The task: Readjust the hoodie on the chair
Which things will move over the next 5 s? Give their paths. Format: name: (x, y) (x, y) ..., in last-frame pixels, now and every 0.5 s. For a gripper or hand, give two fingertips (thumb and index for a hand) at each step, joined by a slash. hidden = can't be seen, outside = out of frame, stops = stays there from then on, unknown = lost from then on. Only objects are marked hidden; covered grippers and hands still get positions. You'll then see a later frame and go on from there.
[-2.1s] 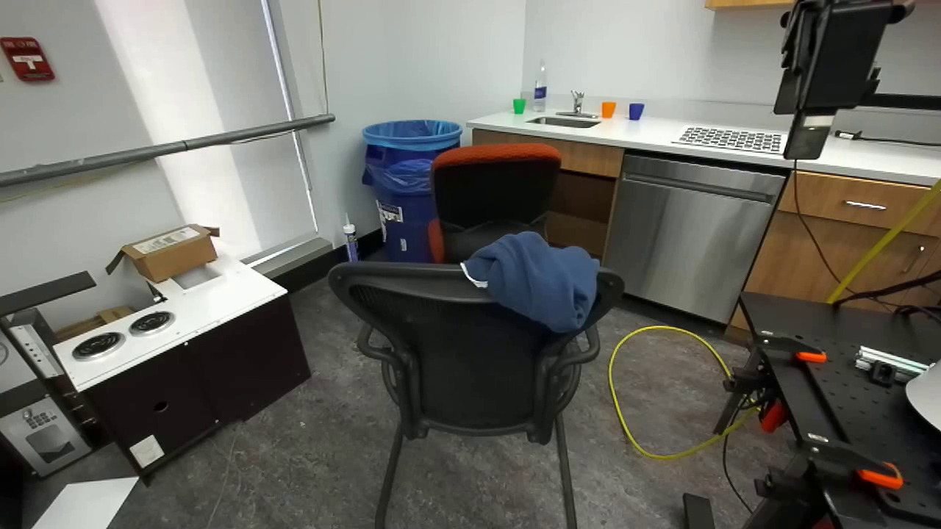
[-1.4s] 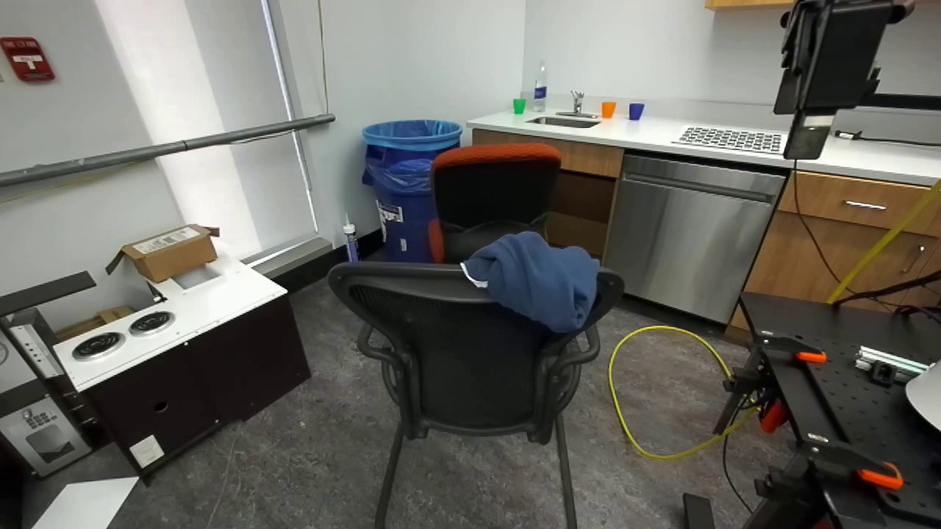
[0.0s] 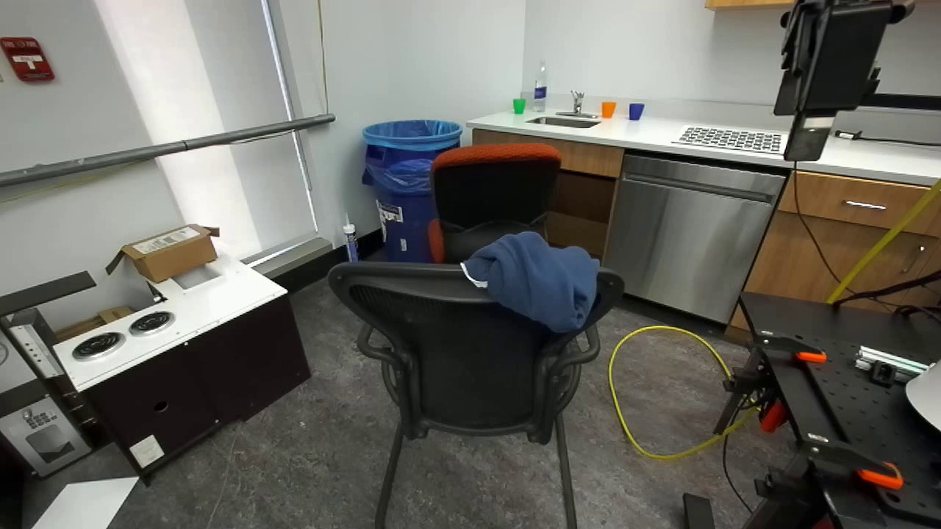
human hand: outside outside (929, 131)/(913, 137) (913, 157)/(894, 156) (897, 168)/(870, 173) (880, 179)/(851, 187) (883, 178)/(853, 185) (900, 180)/(871, 182) (920, 192)/(896, 193) (936, 209)/(920, 213) (917, 187)/(894, 185)
gripper: (789, 116)/(799, 157) (766, 130)/(768, 168) (681, 146)/(672, 177) (624, 191)/(626, 227) (580, 234)/(594, 276) (542, 250)/(555, 293) (526, 274)/(533, 301) (528, 282)/(528, 285) (524, 281)/(528, 303) (545, 307)/(564, 357) (551, 309)/(570, 360)

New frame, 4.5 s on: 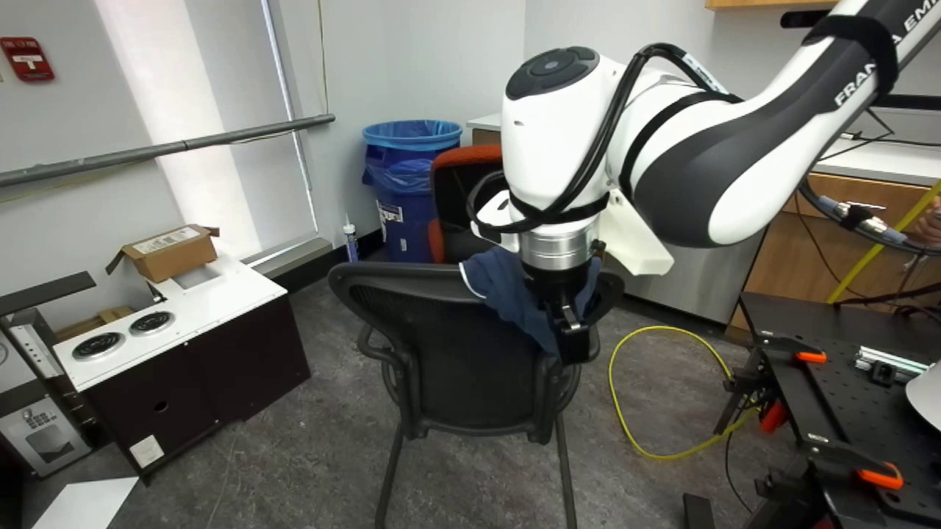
navy blue hoodie: (531, 300) (531, 298) (526, 283) (525, 267) (525, 252) (520, 238) (498, 232) (476, 226) (452, 213) (426, 194) (434, 217)
human hand: (937, 210)/(922, 215) (916, 185)/(892, 183) (904, 182)/(877, 179) (895, 158)/(868, 158) (886, 130)/(859, 133) (874, 108)/(848, 113) (847, 110)/(824, 114) (820, 112)/(799, 116) (821, 118)/(799, 120) (847, 128)/(821, 129) (898, 153)/(875, 154)
gripper: (546, 309)/(565, 359) (549, 305)/(568, 356) (530, 243)/(540, 290) (529, 240)/(531, 261) (537, 236)/(536, 243) (535, 156)/(532, 160) (515, 136)/(511, 140) (483, 148)/(479, 152) (458, 120)/(453, 124) (431, 66)/(426, 69) (440, 136)/(436, 140)

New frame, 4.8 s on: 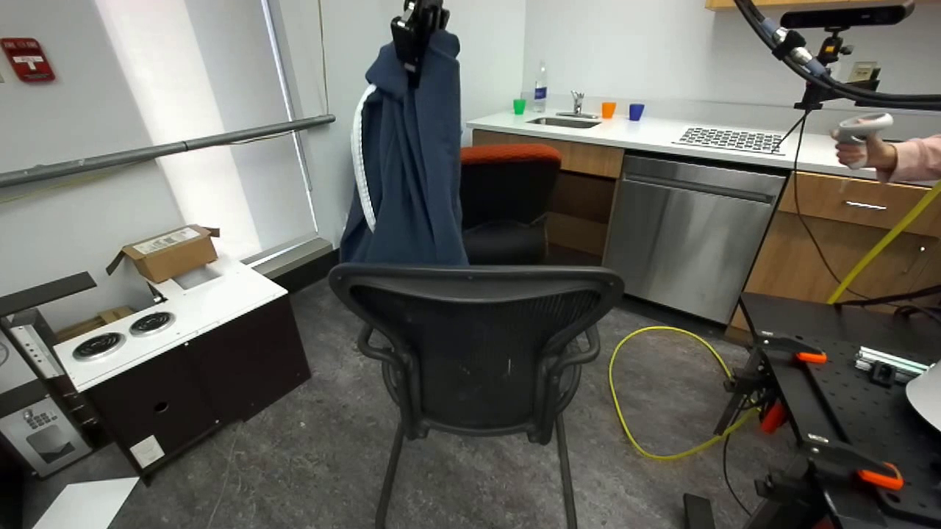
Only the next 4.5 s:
navy blue hoodie: (410, 182) (466, 257) (502, 284) (536, 302) (543, 314) (538, 320) (535, 322) (531, 320) (524, 317) (523, 316)
human hand: (863, 134)/(834, 134) (934, 172)/(916, 175) outside outside outside (936, 248)/(924, 256) (932, 251)/(919, 264) (931, 249)/(918, 267) (935, 251)/(925, 269) outside
gripper: (419, 84)/(415, 87) (483, 217)/(481, 222) (540, 285)/(543, 294) (606, 336)/(615, 347) (625, 365)/(635, 375) (609, 383)/(617, 393) (603, 386)/(611, 395) (599, 382)/(633, 419) (598, 382)/(645, 431) (599, 384)/(646, 434)

